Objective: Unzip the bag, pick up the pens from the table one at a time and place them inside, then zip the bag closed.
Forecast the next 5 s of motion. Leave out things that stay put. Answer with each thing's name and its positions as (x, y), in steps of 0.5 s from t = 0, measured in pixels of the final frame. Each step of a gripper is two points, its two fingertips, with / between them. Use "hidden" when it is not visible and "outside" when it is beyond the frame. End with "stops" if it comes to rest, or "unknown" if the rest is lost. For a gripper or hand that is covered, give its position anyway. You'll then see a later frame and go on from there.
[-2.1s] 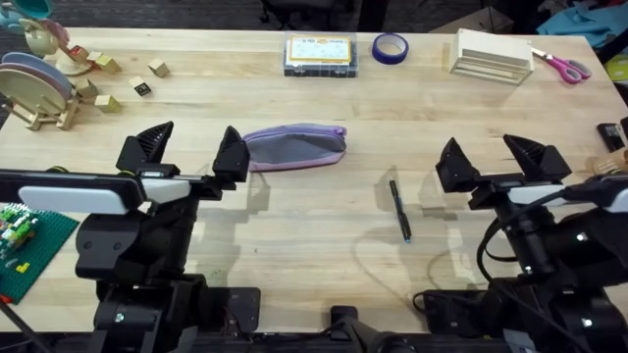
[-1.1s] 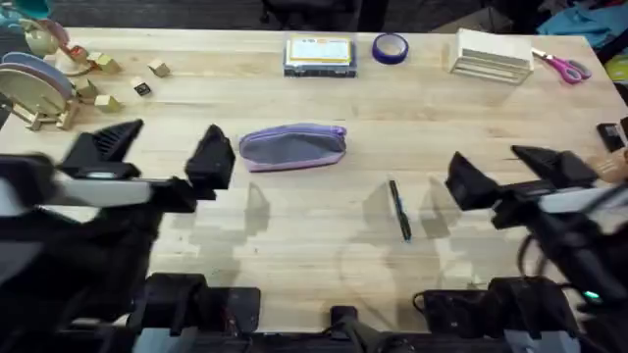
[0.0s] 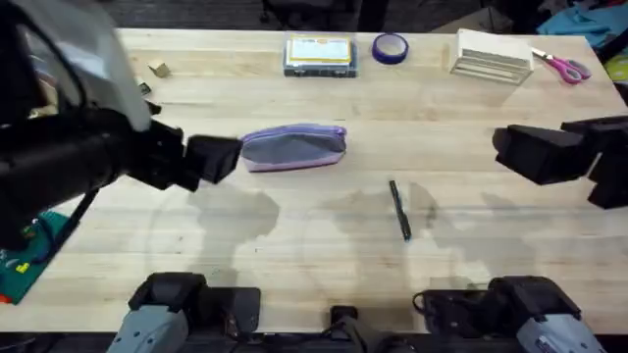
robot's left gripper: (162, 106)/(226, 131) (201, 103)/(234, 156) (213, 104)/(233, 152) (224, 104)/(239, 148) (225, 103)/(240, 148) (232, 112)/(245, 151) (249, 123)/(258, 158) (254, 140)/(254, 140) stops
robot's right gripper: (503, 123)/(569, 118) (501, 124)/(567, 118) (501, 123)/(567, 117) (502, 120)/(568, 114) (502, 120)/(568, 114) (502, 120)/(568, 114) (502, 120)/(568, 114) (502, 120)/(568, 114) (482, 108)/(536, 103) (425, 104)/(456, 121) (378, 90)/(405, 112)

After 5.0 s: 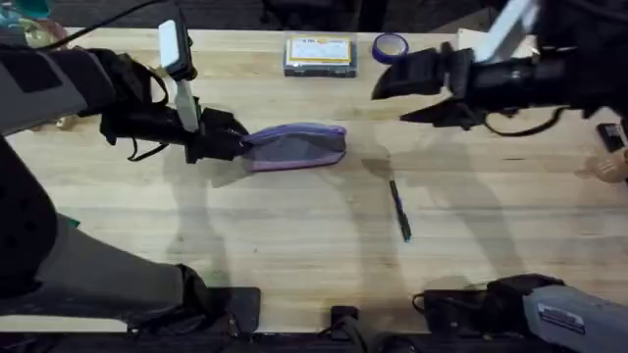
robot's right gripper: (378, 90)/(405, 112) (357, 99)/(386, 118) (331, 104)/(361, 117) (320, 121)/(349, 133) (316, 116)/(340, 131) (328, 124)/(337, 130) (332, 127)/(335, 129) (339, 121)/(341, 122) (350, 126)/(350, 126) (339, 125)/(339, 125) (322, 120)/(322, 120)

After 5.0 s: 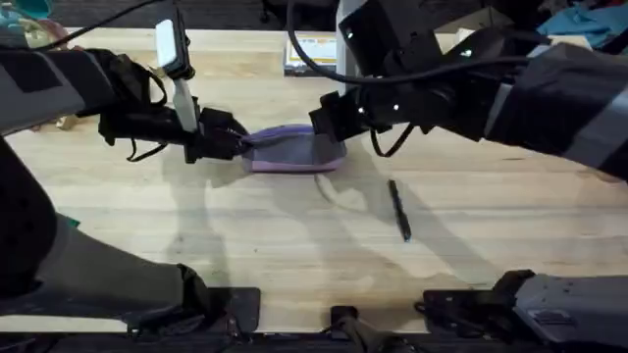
robot's left gripper: (254, 139)/(254, 139) (254, 140)/(254, 140) (255, 141)/(255, 141) (255, 141)/(255, 141) (253, 141)/(253, 141) (251, 142)/(251, 142) (251, 140)/(251, 140) (251, 136)/(253, 144) (252, 122)/(261, 157) (233, 90)/(245, 135) (225, 85)/(240, 138)
robot's right gripper: (322, 120)/(322, 120) (319, 117)/(319, 117) (304, 115)/(304, 115) (282, 119)/(282, 119) (254, 121)/(254, 121) (246, 128)/(246, 128) (221, 142)/(267, 122) (258, 137)/(305, 109) (268, 143)/(308, 101) (288, 132)/(320, 89) (303, 116)/(303, 116)

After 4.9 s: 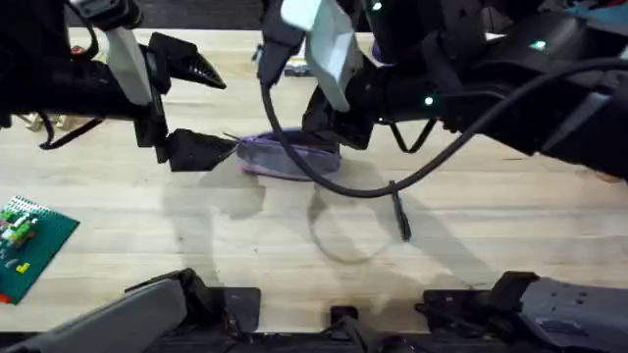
robot's right gripper: (303, 112)/(303, 112) (292, 142)/(292, 141) (285, 139)/(285, 138) (284, 150)/(286, 145) (278, 171)/(290, 129) (275, 159)/(295, 114) (320, 163)/(351, 123) (393, 169)/(439, 145) (395, 168)/(443, 148) (391, 163)/(440, 156) (379, 176)/(423, 171)

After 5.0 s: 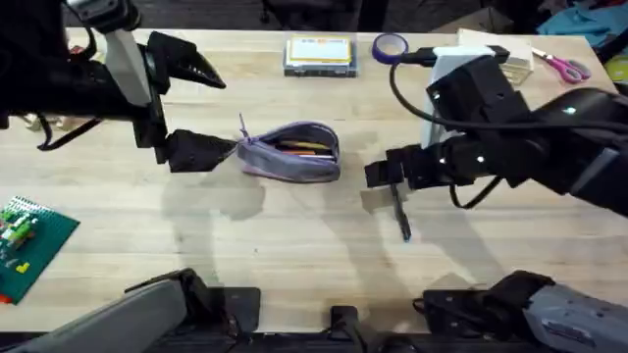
black pen with blue tip: (400, 211) (400, 211) (401, 211) (388, 171) hidden hidden hidden hidden hidden (304, 155) (304, 155)
robot's left gripper: (225, 85)/(240, 138) (225, 85)/(240, 138) (225, 85)/(240, 138) (225, 85)/(240, 138) (225, 85)/(240, 138) (225, 85)/(240, 138) (225, 85)/(240, 138) (225, 85)/(240, 138) (224, 87)/(239, 140) (202, 94)/(219, 140) (210, 116)/(218, 156)
robot's right gripper: (379, 175)/(423, 170) (371, 181)/(413, 176) (385, 181)/(405, 179) (387, 163)/(387, 163) (340, 71)/(340, 71) (281, 103)/(282, 103) (275, 132)/(275, 132) (273, 145)/(274, 140) (269, 164)/(277, 118) (262, 130)/(289, 85) (258, 116)/(298, 85)

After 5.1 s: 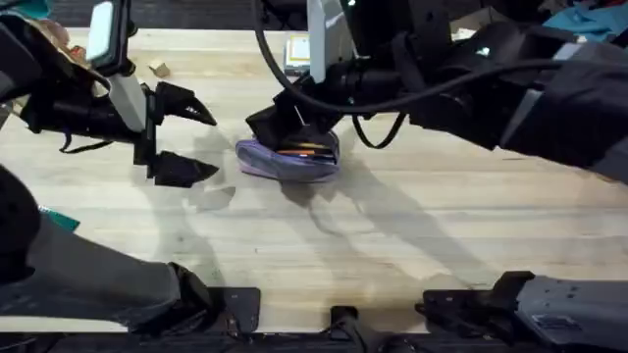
robot's right gripper: (258, 115)/(299, 85) (256, 113)/(298, 85) (244, 85)/(295, 64) (235, 84)/(289, 82) (233, 99)/(283, 98) (237, 132)/(281, 131) (233, 140)/(271, 138) (246, 138)/(254, 138) (250, 134)/(252, 134) stops

